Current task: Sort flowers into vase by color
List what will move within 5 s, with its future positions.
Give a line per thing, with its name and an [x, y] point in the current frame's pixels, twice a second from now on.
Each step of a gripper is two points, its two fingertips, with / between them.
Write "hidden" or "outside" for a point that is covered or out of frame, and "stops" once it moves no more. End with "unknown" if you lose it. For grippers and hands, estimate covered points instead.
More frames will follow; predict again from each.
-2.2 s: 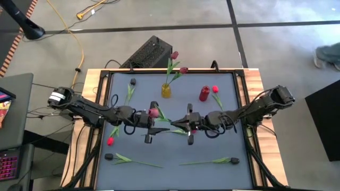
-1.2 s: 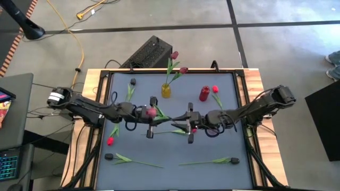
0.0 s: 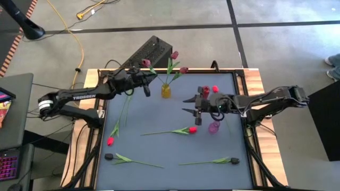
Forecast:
pink tulip: [152, 72] [155, 73] [157, 73] [160, 74] [165, 74] [164, 73] [156, 72] stops
robot's left gripper: [158, 74]/[158, 74] [159, 75]/[159, 75] [159, 77]/[159, 77] [162, 79]/[162, 79] [165, 79]/[165, 79] [161, 80]/[163, 84] [151, 82]/[152, 87] [132, 83]/[135, 88] [125, 99]/[129, 102] [128, 106]/[132, 108] [127, 105]/[131, 107]
robot's right gripper: [182, 109]/[183, 102] [188, 105]/[189, 98] [189, 108]/[190, 101] [189, 102]/[190, 95] [198, 95]/[200, 89] [201, 95]/[203, 90] [201, 96]/[203, 90] [200, 106]/[201, 100] stops

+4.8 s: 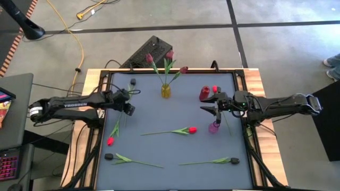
black tulip: [130, 96] [130, 96] [132, 97] [141, 92] [142, 74] [133, 44] [155, 82] [174, 113] [183, 117] [186, 118] [189, 119]
robot's left gripper: [126, 105]/[130, 107] [125, 106]/[129, 108] [127, 107]/[129, 109] [133, 105]/[133, 105] [135, 85]/[135, 85] [129, 60]/[129, 60] [144, 90]/[144, 90] [168, 115]/[168, 115] [177, 120]/[177, 120] stops
robot's right gripper: [200, 107]/[201, 101] [200, 108]/[201, 102] [200, 108]/[201, 102] [200, 108]/[201, 102] [200, 108]/[201, 102] [201, 110]/[201, 104] [197, 113]/[196, 106] [185, 126]/[184, 118] [178, 127]/[178, 119] [178, 124]/[178, 116] [178, 123]/[178, 116]

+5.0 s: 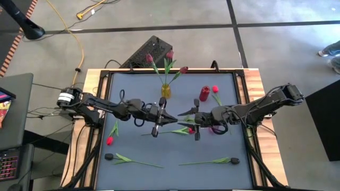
black tulip: [189, 119] [195, 114] [201, 108] [214, 86] [219, 71] [216, 70] [209, 71] [204, 72] stops
robot's left gripper: [177, 121]/[177, 121] [177, 120]/[177, 120] [177, 114]/[177, 118] [174, 108]/[174, 113] [174, 105]/[174, 110] [173, 104]/[174, 109] [173, 105]/[173, 110] [170, 106]/[171, 111] [153, 111]/[154, 115] [150, 137]/[148, 142] [146, 145]/[145, 149]
robot's right gripper: [178, 123]/[178, 116] [178, 121]/[178, 117] [185, 116]/[185, 116] [209, 85]/[209, 84] [215, 74]/[215, 74] [213, 76]/[214, 75] [208, 81]/[210, 79] [211, 85]/[215, 80] [208, 102]/[210, 96] [197, 129]/[196, 120] [181, 155]/[179, 146]

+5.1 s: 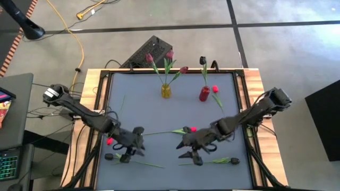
black tulip: [127, 160] [127, 160] [127, 160] [127, 160] [132, 153] [141, 149] [148, 147] [152, 146] [152, 145] [157, 156] [169, 144]
robot's left gripper: [145, 150]/[143, 154] [140, 163]/[138, 168] [137, 161]/[136, 166] [135, 159]/[134, 162] [140, 153]/[140, 153] [152, 145]/[152, 145] [163, 142]/[163, 142] [165, 140]/[165, 140] [165, 140]/[165, 140] [171, 128]/[171, 132] [168, 114]/[167, 120]
robot's right gripper: [179, 158]/[177, 149] [171, 172]/[169, 163] [171, 175]/[169, 165] [171, 174]/[169, 164] [168, 168]/[167, 157] [170, 151]/[168, 142] [171, 143]/[170, 134] [172, 138]/[171, 132] [172, 136]/[172, 135] [176, 146]/[176, 146] [185, 138]/[185, 137]

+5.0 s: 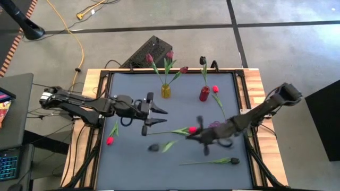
black tulip: [169, 144] [207, 94] [203, 90] [200, 85] [197, 81] [187, 111] [183, 114] [181, 110] [182, 108] stops
robot's left gripper: [168, 114]/[167, 120] [167, 114]/[166, 119] [170, 114]/[169, 119] [171, 114]/[170, 119] [171, 114]/[171, 119] [181, 114]/[180, 119] [186, 115]/[186, 120] [187, 111]/[187, 117] [187, 109]/[187, 114] [187, 109]/[187, 113] [187, 110]/[187, 110]
robot's right gripper: [185, 138]/[185, 137] [204, 99]/[204, 98] [205, 81]/[205, 81] [202, 78]/[202, 78] [197, 92]/[197, 92] [191, 119]/[191, 119] [189, 119]/[189, 119] [188, 114]/[188, 114] stops

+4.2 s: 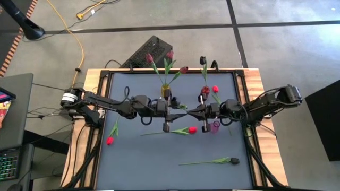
black tulip: [182, 107] [183, 107] [184, 106] [185, 105] [186, 105] [186, 106] [188, 104] [199, 93] [210, 83] [214, 76] [213, 71]
robot's left gripper: [187, 109]/[187, 114] [187, 110]/[187, 110] [187, 110]/[187, 110] [186, 111]/[186, 111] [186, 110]/[186, 110] [185, 110]/[185, 110] [185, 110]/[185, 110] [184, 107]/[184, 112] [180, 100]/[181, 107] stops
robot's right gripper: [187, 112]/[187, 112] [187, 113]/[187, 112] [186, 114]/[186, 112] [185, 117]/[184, 111] [181, 116]/[180, 109] [180, 116]/[180, 112] [180, 113]/[180, 112] [181, 110]/[181, 109] [200, 94]/[200, 94] [209, 80]/[209, 80] [207, 77]/[207, 76]

